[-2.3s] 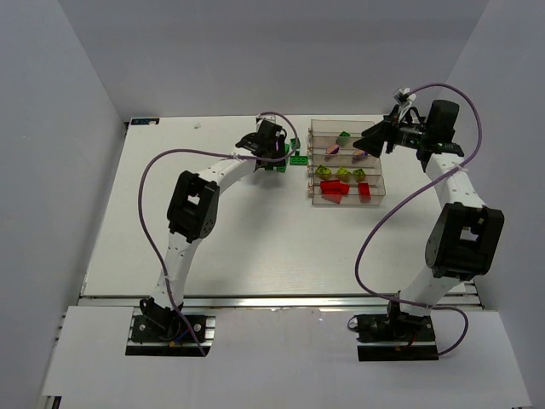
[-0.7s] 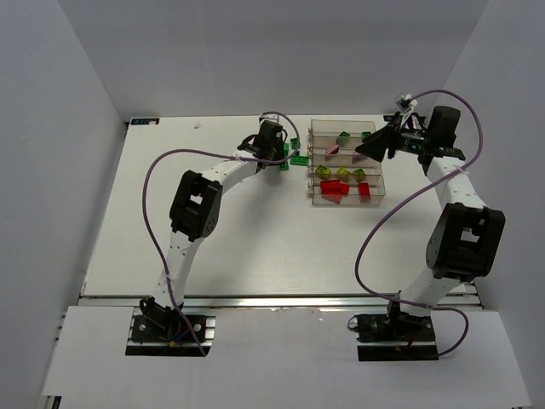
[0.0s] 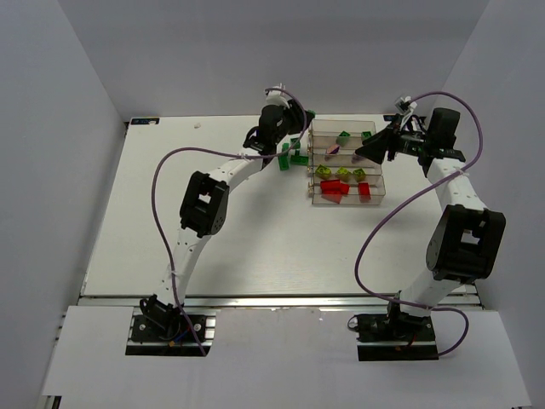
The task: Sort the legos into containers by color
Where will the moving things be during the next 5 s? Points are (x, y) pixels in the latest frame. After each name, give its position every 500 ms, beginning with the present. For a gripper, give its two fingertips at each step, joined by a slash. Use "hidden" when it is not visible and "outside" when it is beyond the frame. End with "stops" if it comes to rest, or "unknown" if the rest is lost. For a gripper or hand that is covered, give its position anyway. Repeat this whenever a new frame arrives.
green square lego brick: (310, 114) (311, 122) (312, 128) (308, 136) (309, 158) (304, 156) (300, 157) (298, 153) (313, 134) (340, 119) (341, 126)
robot's left gripper: (305, 117)/(312, 115) (306, 124)/(313, 123) (308, 130)/(315, 129) (305, 135)/(311, 142) (306, 156)/(312, 164) (303, 155)/(309, 164) (299, 155)/(305, 163) (291, 149)/(305, 168) (267, 151)/(287, 165) (239, 168)/(262, 167) (234, 182)/(255, 178)
robot's right gripper: (356, 150)/(362, 142) (355, 155)/(361, 148) (353, 151)/(361, 146) (332, 124)/(338, 129) (307, 150)/(308, 159) (309, 156)/(307, 163) (301, 158)/(300, 162) (298, 157)/(297, 160) (307, 128)/(309, 128) (340, 124)/(346, 123) (343, 128)/(349, 126)

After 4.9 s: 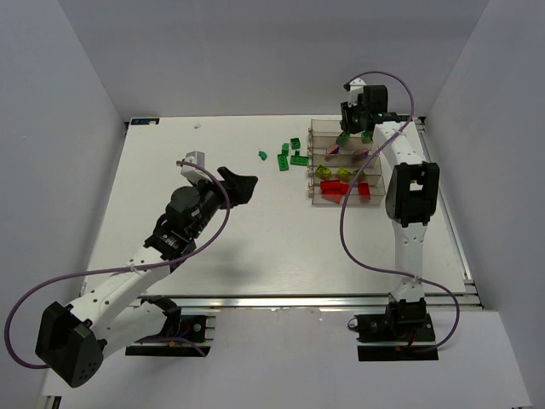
green square lego brick: (344, 124) (331, 133) (326, 134) hidden (326, 134) (326, 134) hidden (326, 134) stops
long green lego brick: (283, 162) (283, 162) (283, 162) (283, 162) (283, 162) hidden (273, 166) (308, 122) (339, 119) (343, 130) (342, 133)
robot's left gripper: (234, 180)/(255, 177) (233, 185)/(254, 180) (229, 188)/(249, 182) (225, 193)/(245, 187) (223, 197)/(243, 189) (223, 197)/(243, 190) (224, 198)/(244, 190) (227, 202)/(248, 193) (231, 205)/(251, 196) (236, 207)/(256, 199) (251, 171)/(255, 168)
robot's right gripper: (343, 127)/(349, 126) (336, 134)/(352, 127) (303, 128)/(307, 124) (278, 160)/(290, 152) (277, 162)/(289, 154) (277, 166)/(287, 159) (275, 169)/(281, 165) (304, 120)/(310, 117) (341, 125)/(348, 123) (339, 130)/(352, 124) (342, 129)/(343, 129)

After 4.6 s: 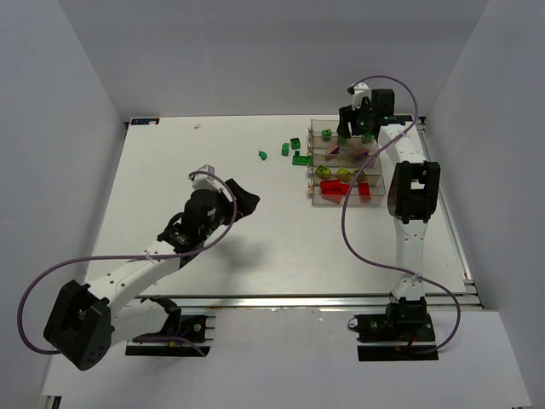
small rounded green lego: (262, 155) (262, 155) (262, 155) (262, 155) (263, 156) (266, 162) (269, 181) (270, 182) hidden hidden (299, 136)
robot's left gripper: (237, 205)/(257, 197) (249, 167)/(260, 161) (252, 159)/(267, 152) (256, 155)/(269, 150) (261, 154)/(267, 151) (265, 159)/(268, 158) (272, 162)/(272, 161) (250, 163)/(255, 160) (210, 193)/(226, 181) (200, 212)/(214, 199) (205, 219)/(218, 205)
robot's right gripper: (339, 131)/(353, 125) (343, 126)/(344, 126) (339, 138)/(342, 136) (344, 142)/(346, 140) (346, 139)/(348, 137) (341, 148)/(344, 147) (304, 169)/(308, 167) (283, 186)/(293, 179) (269, 185)/(280, 177) (271, 185)/(276, 182) (280, 165)/(283, 163)

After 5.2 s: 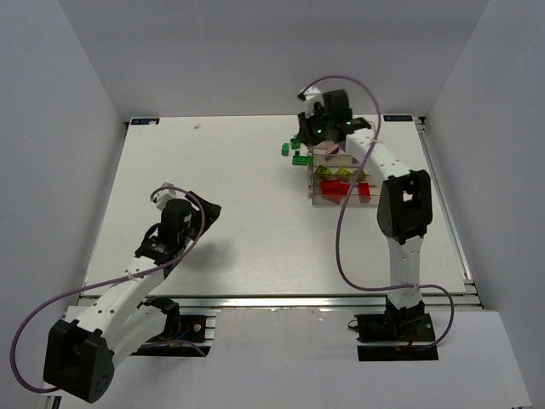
small rounded green lego: (299, 136) (333, 129) hidden hidden hidden hidden hidden hidden hidden hidden hidden
long green lego brick: (301, 160) (301, 160) (301, 160) hidden hidden hidden hidden hidden hidden (295, 179) (292, 183)
robot's right gripper: (297, 141)/(301, 139) (338, 126)/(342, 125) (330, 131)/(344, 126) (308, 149)/(313, 142) (292, 158)/(298, 141) (293, 168)/(298, 152) (296, 171)/(300, 159) (294, 181)/(295, 173) (281, 187)/(282, 166) (291, 191)/(292, 171) (294, 188)/(294, 176)

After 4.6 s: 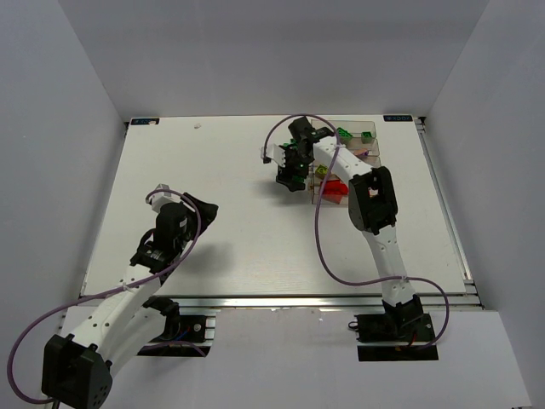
long green lego brick: (295, 179) (292, 184) (301, 154) (331, 113) (354, 117) (354, 123) (355, 134) stops
robot's left gripper: (203, 218)/(215, 206) (203, 218)/(215, 206) (206, 217)/(218, 205) (207, 217)/(219, 205) (211, 218)/(222, 206) (211, 218)/(223, 206) (219, 212)/(225, 207) (258, 152)/(258, 152) (273, 138)/(273, 138) (280, 125)/(285, 122) (283, 131)/(289, 128)
robot's right gripper: (291, 191)/(292, 170) (294, 187)/(294, 181) (283, 173)/(285, 166) (339, 111)/(346, 108) (354, 121)/(361, 119) (352, 128)/(361, 125) (353, 131)/(359, 127) (351, 132)/(351, 132) (350, 157)/(350, 157) (351, 163)/(351, 163) (355, 165)/(355, 165)

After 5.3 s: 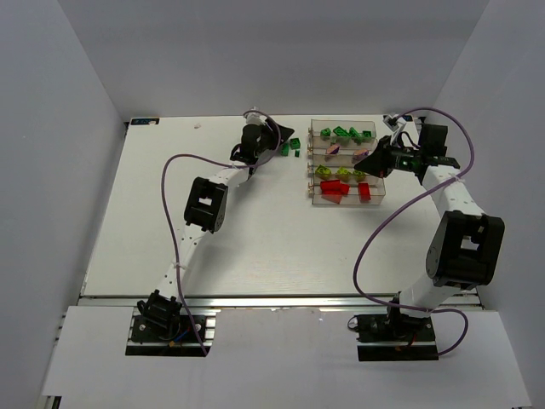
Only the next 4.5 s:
short green lego brick: (284, 149) (286, 153) (284, 162) (281, 174) (281, 175) (281, 176) (281, 176) (281, 178) (280, 192) (277, 202)
robot's left gripper: (287, 134)/(293, 131) (295, 143)/(300, 141) (292, 152)/(295, 152) (282, 164)/(292, 162) (262, 159)/(280, 155) (273, 167)/(293, 165) (271, 177)/(285, 177) (276, 181)/(283, 181) (279, 196)/(284, 198) (277, 202)/(281, 206)
robot's right gripper: (355, 166)/(355, 166) (355, 166)/(355, 166) (355, 165)/(356, 165) (355, 167)/(356, 166) (356, 168)/(357, 168) (351, 167)/(352, 167) (352, 168)/(352, 168) (339, 178)/(348, 170) (299, 189)/(301, 184) (279, 195)/(283, 198)

